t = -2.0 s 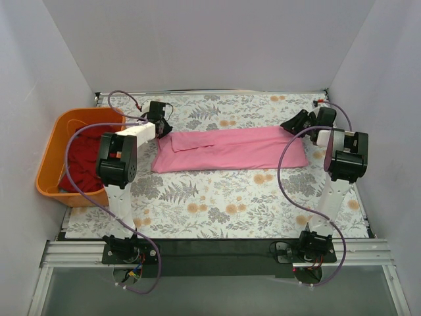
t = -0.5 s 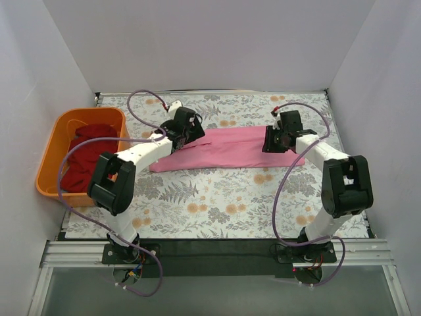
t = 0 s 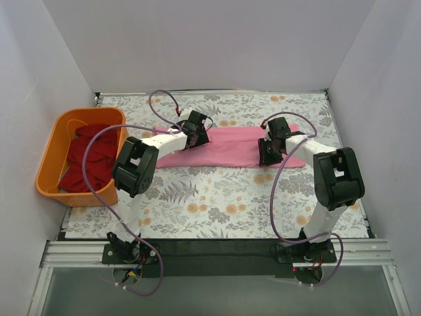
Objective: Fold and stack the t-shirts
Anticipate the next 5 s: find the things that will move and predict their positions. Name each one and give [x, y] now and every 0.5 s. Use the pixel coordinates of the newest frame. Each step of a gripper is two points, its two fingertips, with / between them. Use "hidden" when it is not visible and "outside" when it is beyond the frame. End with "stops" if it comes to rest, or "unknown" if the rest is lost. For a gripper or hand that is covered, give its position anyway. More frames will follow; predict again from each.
pink t-shirt: [228, 147] [222, 159] [220, 163] [220, 162] [217, 161] [206, 155] [206, 155] [206, 155] [206, 155] [206, 156] [209, 164]
robot's left gripper: [189, 145]/[202, 141] [192, 129]/[206, 128] [185, 127]/[201, 127] [184, 135]/[195, 130] [185, 140]/[194, 137] [174, 132]/[187, 129] [186, 164]/[203, 158] [191, 213]/[207, 209] [197, 218]/[209, 215] [205, 218]/[209, 218] [203, 225]/[205, 225]
robot's right gripper: [260, 165]/[266, 165] [220, 202]/[226, 199] [212, 194]/[218, 190] [242, 195]/[248, 192] [238, 213]/[243, 211] [210, 205]/[215, 202] [246, 182]/[255, 179] [253, 193]/[262, 192] [252, 196]/[260, 195] [249, 197]/[255, 196] [256, 205]/[256, 205]

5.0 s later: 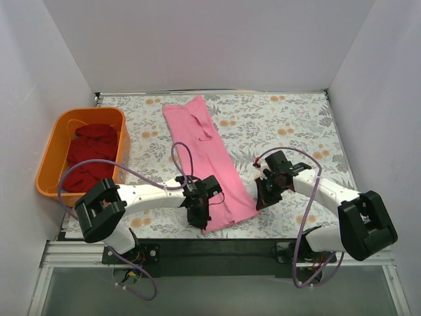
pink t-shirt: [209, 165] [206, 162] [202, 157] [200, 153] [200, 153] [200, 153] [200, 153] [200, 153] [201, 152] [203, 150] [207, 148]
robot's left gripper: [203, 230]/[205, 230] [199, 223]/[202, 222] [182, 181]/[184, 180] [177, 169]/[179, 169] [175, 168]/[180, 166] [167, 162]/[183, 156] [164, 178]/[183, 170] [165, 180]/[184, 172] [174, 175]/[183, 172] [175, 160]/[182, 157] [178, 157]/[189, 153]
robot's right gripper: [257, 208]/[258, 208] [255, 196]/[255, 195] [234, 157]/[234, 157] [228, 150]/[228, 150] [225, 148]/[227, 148] [225, 151]/[229, 150] [209, 169]/[213, 168] [198, 145]/[202, 143] [207, 129]/[211, 128] [201, 142]/[204, 142] [215, 144]/[217, 145]

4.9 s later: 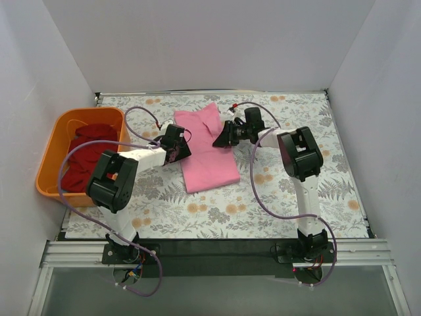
pink t-shirt: [207, 148] [208, 148] [208, 148] [208, 148] [208, 148] [208, 148] [208, 148] [208, 148] [208, 148] [208, 149] [211, 161]
robot's left gripper: [178, 157]/[187, 153] [195, 166]/[205, 161] [197, 197]/[202, 195] [201, 184]/[205, 182] [194, 190]/[197, 188] [185, 188]/[193, 183] [179, 195]/[194, 187] [186, 191]/[195, 188] [191, 190]/[194, 189] [192, 190]/[194, 189] [191, 200]/[193, 199]
robot's right gripper: [213, 144]/[216, 144] [215, 167]/[217, 167] [228, 189]/[229, 190] [222, 177]/[223, 177] [228, 183]/[229, 183] [235, 180]/[237, 181] [245, 178]/[253, 178] [237, 183]/[245, 181] [235, 182]/[242, 181] [234, 181]/[241, 179] [243, 194]/[244, 194]

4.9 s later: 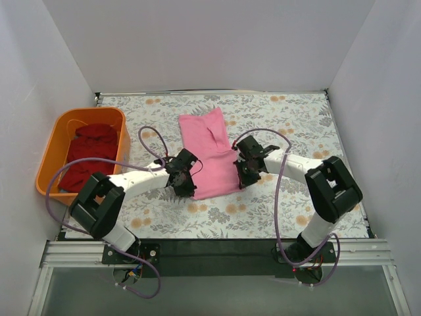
pink t-shirt: [210, 155] [213, 185] [211, 180] [210, 171] [209, 169] [207, 168] [207, 167] [207, 167] [207, 167] [203, 163] [203, 163]
robot's left gripper: [191, 196]/[193, 195] [194, 236]/[196, 235] [187, 203]/[189, 202] [184, 180]/[186, 179] [178, 168]/[180, 167] [177, 168]/[179, 167] [172, 165]/[180, 160] [168, 160]/[183, 152] [180, 159]/[188, 155] [176, 154]/[190, 147] [190, 162]/[199, 157]
robot's right gripper: [241, 188]/[242, 187] [254, 218]/[254, 218] [241, 184]/[242, 184] [232, 153]/[233, 153] [224, 144]/[225, 144] [220, 143]/[221, 143] [221, 145]/[224, 144] [221, 138]/[227, 136] [207, 147]/[211, 146] [214, 139]/[217, 139] [204, 153]/[207, 153]

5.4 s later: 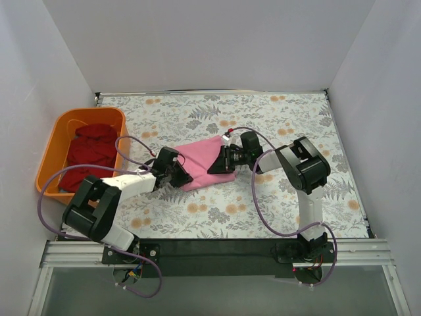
robot's left gripper: [189, 181]/[192, 178] [186, 182]/[189, 180] [177, 162]/[181, 159] [178, 153]/[181, 151] [172, 153]/[182, 146] [169, 174]/[179, 167] [171, 182]/[178, 177] [175, 174]/[193, 168] [215, 169]/[232, 177] [222, 175]/[230, 181] [220, 179]/[223, 181]
robot's right gripper: [208, 171]/[210, 172] [217, 173]/[219, 174] [213, 152]/[215, 153] [209, 140]/[211, 141] [219, 136]/[222, 138] [232, 141]/[236, 141] [241, 161]/[246, 161] [242, 164]/[256, 163] [254, 165]/[268, 168] [262, 168]/[277, 172] [246, 169]/[258, 174]

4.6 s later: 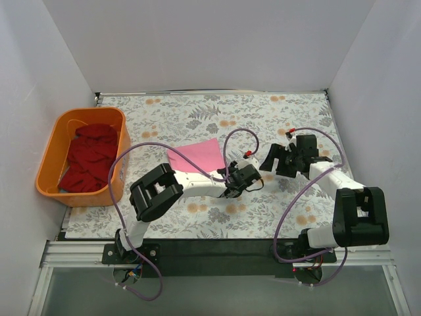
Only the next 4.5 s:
pink t-shirt: [199, 165] [200, 167] [201, 169] [213, 165] [263, 138] [293, 126] [311, 122] [318, 122] [316, 123] [314, 125]
robot's left gripper: [223, 176]/[227, 180] [221, 177]/[223, 179] [222, 180]/[225, 181] [217, 165]/[238, 172] [170, 143]/[192, 140] [160, 159]/[183, 155] [161, 160]/[183, 156] [161, 159]/[183, 155] [161, 157]/[183, 154] [159, 154]/[180, 150]
robot's right gripper: [261, 168]/[275, 172] [237, 167]/[248, 172] [214, 169]/[218, 171] [228, 167]/[229, 167] [283, 135]/[284, 134] [319, 122]/[320, 121] [328, 121]/[338, 118] [316, 113]/[325, 113] [299, 128]/[302, 128] [297, 126]/[304, 127]

